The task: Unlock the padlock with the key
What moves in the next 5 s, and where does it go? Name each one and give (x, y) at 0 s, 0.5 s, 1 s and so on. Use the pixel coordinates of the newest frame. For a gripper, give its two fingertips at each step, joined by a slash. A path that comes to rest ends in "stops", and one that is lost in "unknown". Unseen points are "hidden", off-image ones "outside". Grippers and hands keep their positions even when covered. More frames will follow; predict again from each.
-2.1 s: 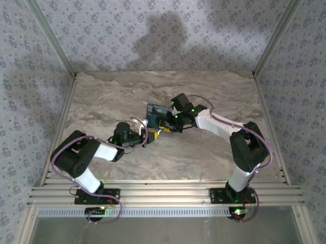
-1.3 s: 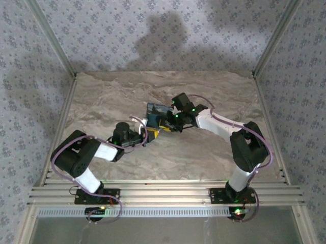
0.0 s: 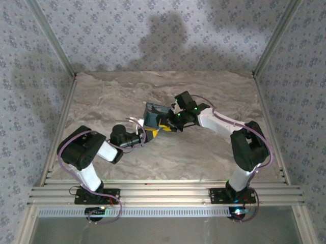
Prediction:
blue Starry Night tin box: (158, 117) (159, 117) (159, 118) (159, 119) (158, 119) (159, 119) (161, 122) (162, 124) stops
robot's left gripper: (156, 131)/(156, 131) (157, 132)/(157, 132) (157, 133)/(157, 133) (156, 133)/(156, 133) (156, 132)/(156, 132) (156, 132)/(156, 132) (157, 139)/(157, 139) (156, 143)/(156, 143) stops
robot's right gripper: (160, 126)/(162, 128) (160, 126)/(162, 128) (160, 127)/(162, 128) (160, 127)/(162, 129) (159, 128)/(161, 129) (157, 129)/(160, 130) (158, 135)/(160, 136) (153, 139)/(161, 143) (159, 138)/(168, 143) (159, 139)/(166, 145) (158, 137)/(164, 143)

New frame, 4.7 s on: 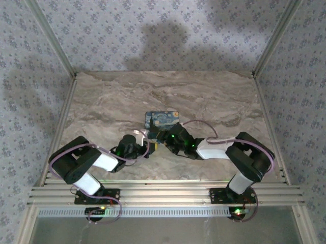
blue Starry Night tin box: (162, 125) (159, 125) (158, 125) (157, 125) (156, 126) (156, 126) (156, 126) (155, 126) (155, 130) stops
robot's left gripper: (156, 144)/(156, 144) (157, 145)/(157, 145) (155, 145)/(155, 145) (154, 147)/(154, 147) (152, 144)/(152, 144) (152, 143)/(152, 143) (152, 147)/(153, 147) (153, 148)/(153, 148) (150, 144)/(154, 147) (137, 143)/(142, 146) (131, 144)/(137, 147)
robot's right gripper: (159, 137)/(165, 143) (159, 138)/(162, 142) (158, 140)/(159, 141) (158, 142)/(159, 142) (156, 138)/(163, 144) (151, 138)/(158, 144) (152, 140)/(159, 145) (156, 143)/(157, 143) (163, 146)/(163, 147) (168, 140)/(169, 141) (181, 138)/(181, 139)

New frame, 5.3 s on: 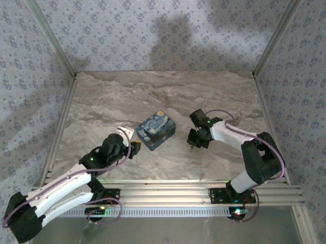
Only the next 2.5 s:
robot's left gripper: (132, 138)/(139, 141) (120, 130)/(137, 133) (97, 119)/(117, 120) (87, 125)/(105, 122) (90, 120)/(108, 118) (90, 119)/(107, 116)
robot's right gripper: (192, 144)/(193, 144) (197, 125)/(215, 130) (219, 126)/(239, 129) (222, 122)/(241, 126) (220, 119)/(237, 120) (218, 114)/(236, 116)

